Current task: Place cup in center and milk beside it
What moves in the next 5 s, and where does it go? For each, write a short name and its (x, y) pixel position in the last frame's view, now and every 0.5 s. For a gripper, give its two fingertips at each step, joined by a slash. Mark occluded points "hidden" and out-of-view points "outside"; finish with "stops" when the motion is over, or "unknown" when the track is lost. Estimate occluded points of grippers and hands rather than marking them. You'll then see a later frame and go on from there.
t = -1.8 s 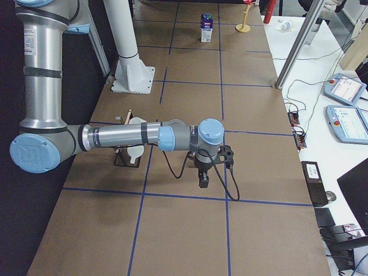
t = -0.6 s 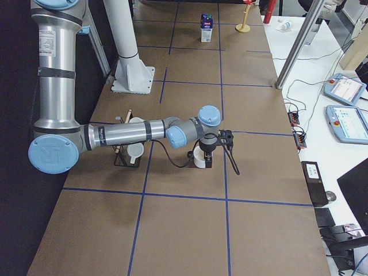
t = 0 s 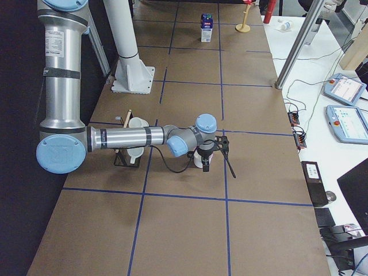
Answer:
white mug with dark handle: (201, 158) (204, 152) (207, 146) (211, 135) (218, 100) (214, 81) (211, 81) stops
robot's left gripper: outside/(200, 5) outside/(200, 5) outside/(200, 5) outside/(200, 4) outside/(200, 4) outside/(200, 5) (202, 0)/(199, 5) (202, 0)/(199, 5) outside/(200, 5) outside/(206, 4) outside/(208, 3)
robot's right gripper: (204, 155)/(205, 170) (203, 157)/(204, 168) (204, 160)/(204, 161) (216, 133)/(216, 134) (217, 99)/(217, 100) (214, 84)/(214, 85) (209, 85)/(209, 86) (210, 83)/(210, 86) (221, 72)/(220, 83) (229, 85)/(232, 96) (224, 121)/(231, 136)

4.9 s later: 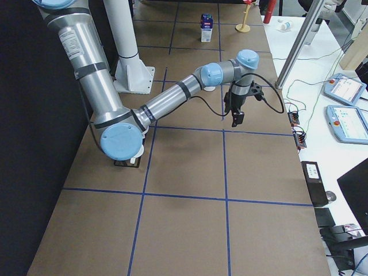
blue and white milk carton: (206, 28) (206, 28) (206, 28) (207, 28) (207, 28) (207, 29) (208, 33) (210, 45) (211, 56) (212, 64) (212, 66)
robot's left gripper: outside/(208, 3) outside/(209, 3) (208, 5)/(208, 9) (204, 13)/(204, 18) (203, 18)/(203, 23) (205, 22)/(204, 27) (208, 25)/(208, 27) (213, 30)/(213, 32) (212, 49)/(212, 52) (210, 61)/(211, 64) (211, 58)/(211, 65)
robot's right gripper: (227, 113)/(233, 127) (201, 161)/(208, 179) (184, 175)/(189, 195) stops

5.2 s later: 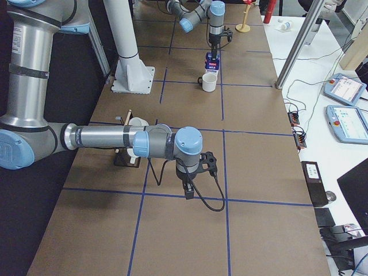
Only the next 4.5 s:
robot's left gripper: (212, 55)/(212, 62) (217, 37)/(216, 43) (218, 16)/(215, 22) (211, 3)/(207, 7) (198, 2)/(196, 7) stops

